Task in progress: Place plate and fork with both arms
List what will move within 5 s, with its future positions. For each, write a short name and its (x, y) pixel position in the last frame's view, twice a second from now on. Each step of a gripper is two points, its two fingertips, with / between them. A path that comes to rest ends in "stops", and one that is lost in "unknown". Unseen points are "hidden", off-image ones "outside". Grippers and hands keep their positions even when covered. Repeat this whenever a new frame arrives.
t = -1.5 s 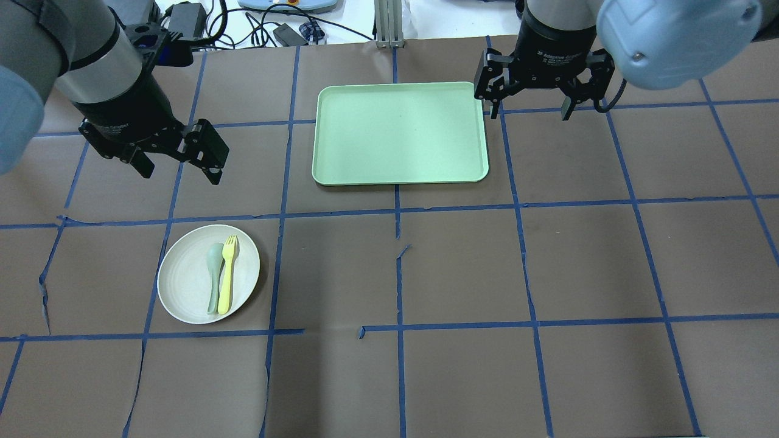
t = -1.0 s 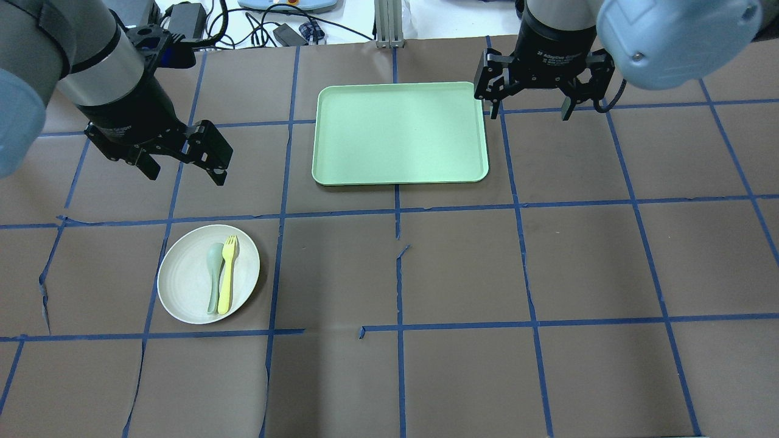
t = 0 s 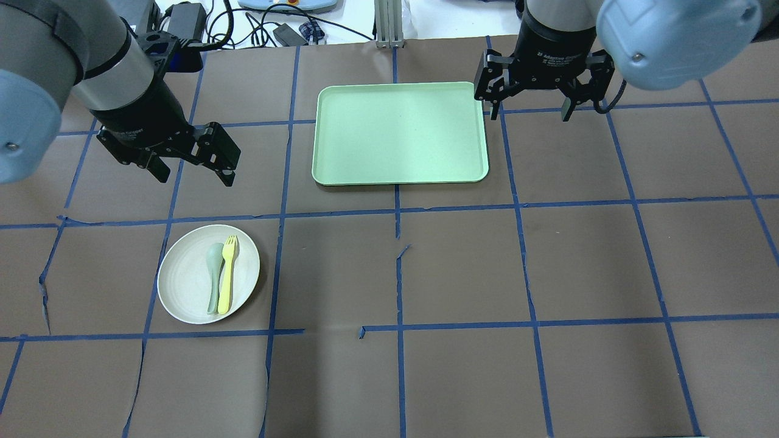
robot's left gripper: (170, 178)/(230, 181) (169, 181)/(229, 184) (169, 182)/(228, 185) (132, 194)/(189, 190) (85, 221)/(137, 212) (97, 252)/(142, 245) (119, 273)/(157, 266) (139, 281)/(170, 274) (150, 285)/(179, 277) (165, 285)/(179, 282) (169, 280)/(173, 279)

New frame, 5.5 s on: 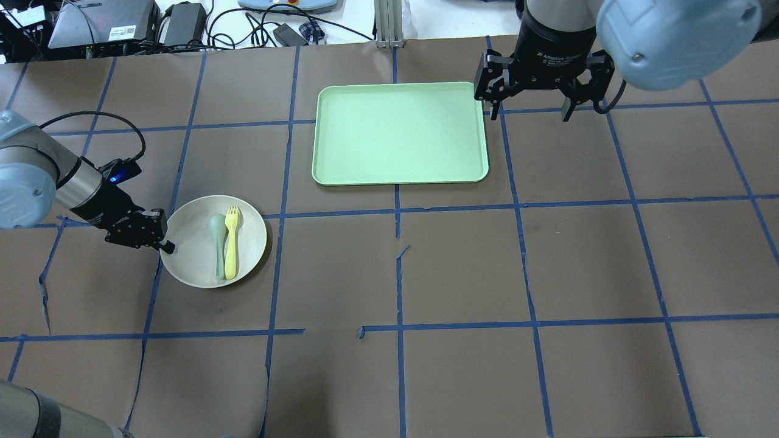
white round plate: (213, 241) (224, 190) (280, 145) (336, 111) (365, 119) (393, 126) stops
yellow plastic fork: (231, 242) (243, 193) (298, 149) (351, 116) (378, 124) (406, 131) stops
pale green spoon: (219, 245) (229, 195) (284, 151) (338, 118) (366, 126) (395, 134) stops
robot's left gripper: (169, 251)/(172, 250) (177, 203)/(180, 202) (222, 141)/(224, 140) (299, 117)/(301, 116) (339, 123)/(341, 123) (352, 132)/(356, 131) (339, 126)/(365, 119) (278, 109)/(317, 107) (194, 102)/(246, 110) (170, 153)/(231, 156) (171, 160)/(232, 161)
robot's right gripper: (496, 114)/(561, 115) (496, 113)/(561, 115) (496, 113)/(561, 115) (496, 113)/(561, 115) (496, 113)/(561, 115) (496, 114)/(561, 115) (496, 114)/(561, 116) (496, 114)/(561, 116) (494, 113)/(558, 115) (478, 114)/(534, 114) (444, 117)/(491, 118)

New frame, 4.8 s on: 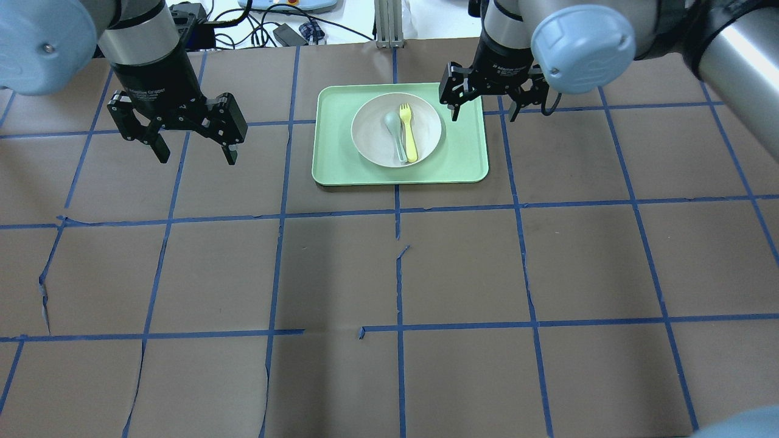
yellow plastic fork: (409, 133) (409, 133) (409, 133) (409, 133) (409, 133) (409, 133) (410, 133) (411, 133) (416, 126) (422, 117) (449, 116)
robot's left gripper: (169, 159)/(231, 160) (169, 160)/(231, 160) (173, 161)/(234, 161) (175, 162)/(235, 163) (178, 157)/(238, 158) (181, 157)/(240, 158) (183, 158)/(242, 159) (185, 157)/(244, 159) (188, 152)/(247, 154) (194, 152)/(252, 154) (199, 149)/(257, 152)
robot's right gripper: (457, 114)/(510, 115) (434, 118)/(477, 119) (411, 129)/(449, 126) (397, 134)/(432, 127) (406, 137)/(429, 133) (407, 140)/(426, 136) (407, 142)/(425, 138) (408, 142)/(424, 139) (412, 141)/(421, 139) (418, 127)/(427, 125) (452, 122)/(461, 122)

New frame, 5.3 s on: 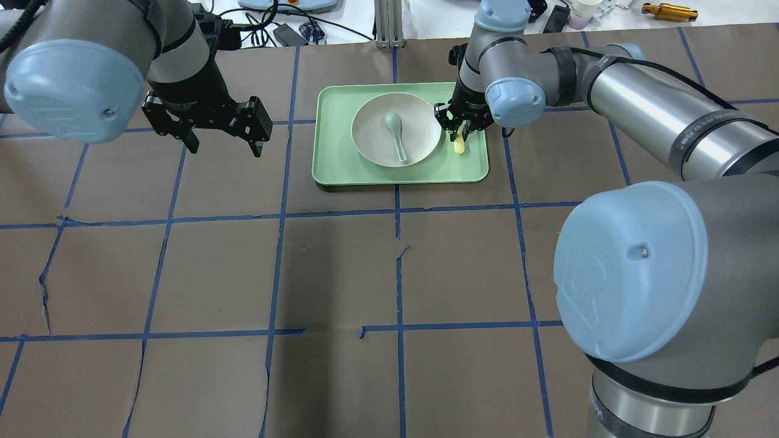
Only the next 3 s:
robot's right gripper: (454, 135)/(463, 135) (453, 146)/(462, 146) (451, 138)/(482, 138) (473, 118)/(518, 114) (522, 97)/(580, 94) (527, 101)/(589, 98) (535, 102)/(599, 98)

